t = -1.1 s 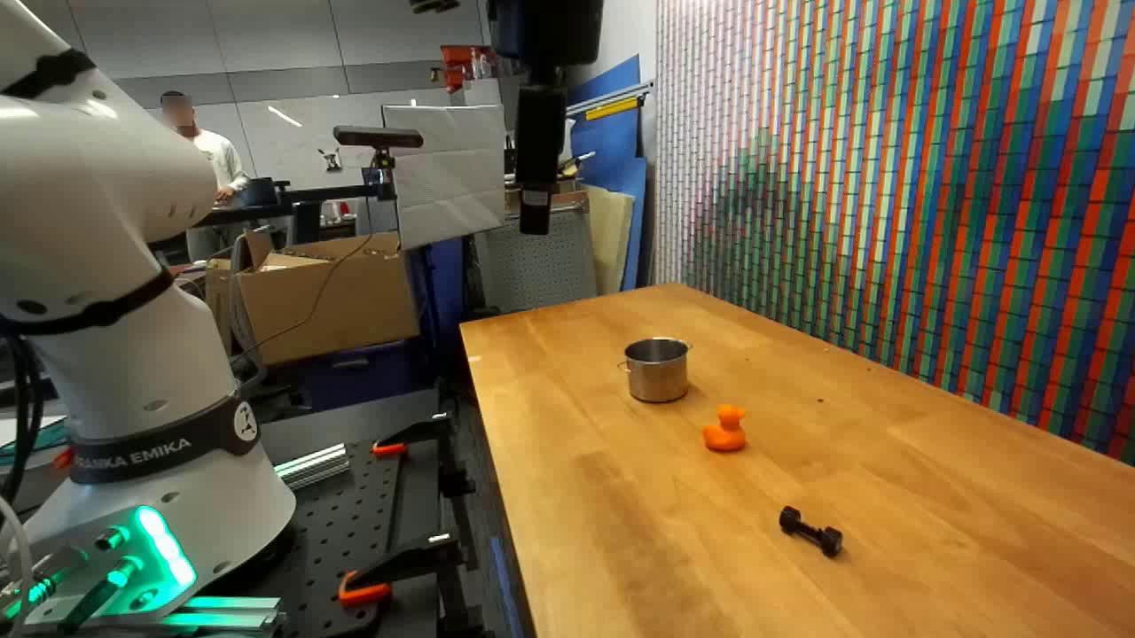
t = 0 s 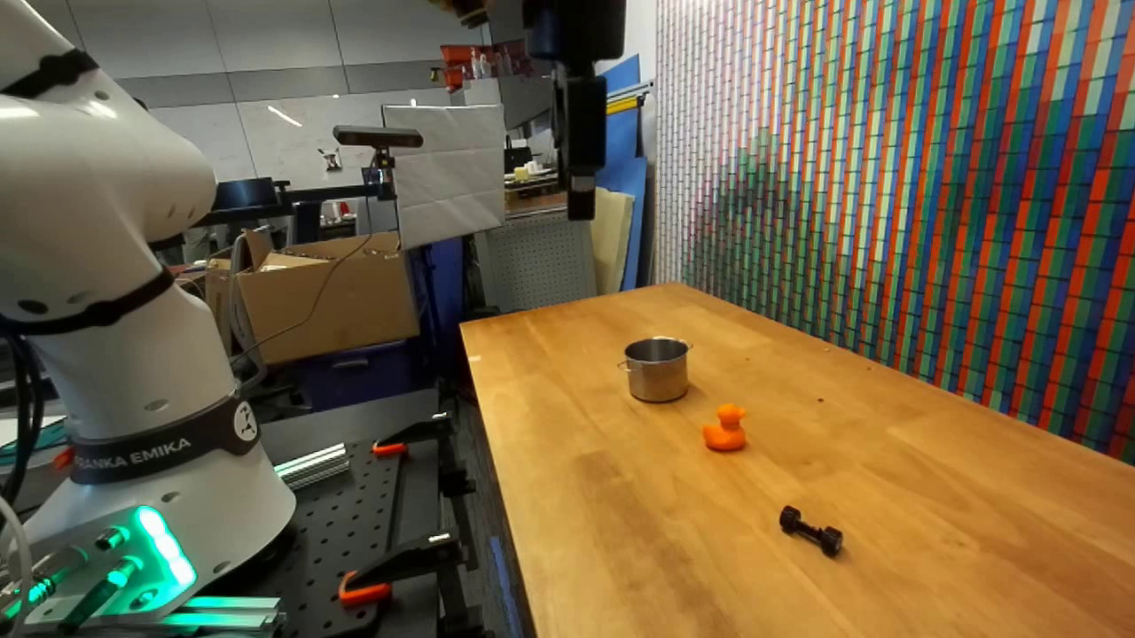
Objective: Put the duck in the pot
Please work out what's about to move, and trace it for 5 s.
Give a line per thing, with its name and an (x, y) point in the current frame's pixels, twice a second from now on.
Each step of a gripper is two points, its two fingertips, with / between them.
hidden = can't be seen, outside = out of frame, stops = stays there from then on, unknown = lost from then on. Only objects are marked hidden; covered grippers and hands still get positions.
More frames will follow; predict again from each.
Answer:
orange rubber duck: (725, 431) (725, 431) (725, 431) (725, 431) (725, 431) (724, 432) (724, 428) (720, 369) (692, 326) (680, 318) hidden
gripper: (582, 220)/(570, 194) (711, 267)/(673, 252) (761, 374)/(726, 345) (727, 428)/(705, 394) (719, 439)/(699, 405) (729, 453)/(710, 421) (729, 448)/(719, 432) (729, 393)/(719, 379) (698, 347)/(689, 333) (684, 340)/(675, 324) (664, 329)/(656, 312)

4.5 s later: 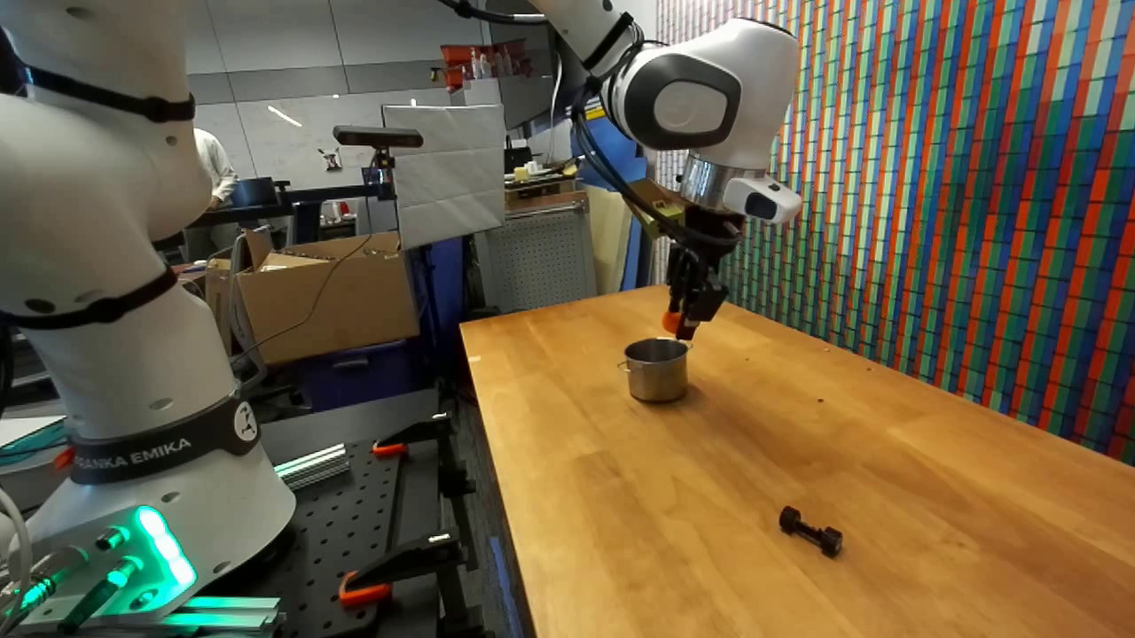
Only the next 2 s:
gripper: (684, 339)/(674, 324) (662, 328)/(654, 311) (666, 326)/(650, 290) (702, 328)/(668, 298) (746, 237)/(696, 225)

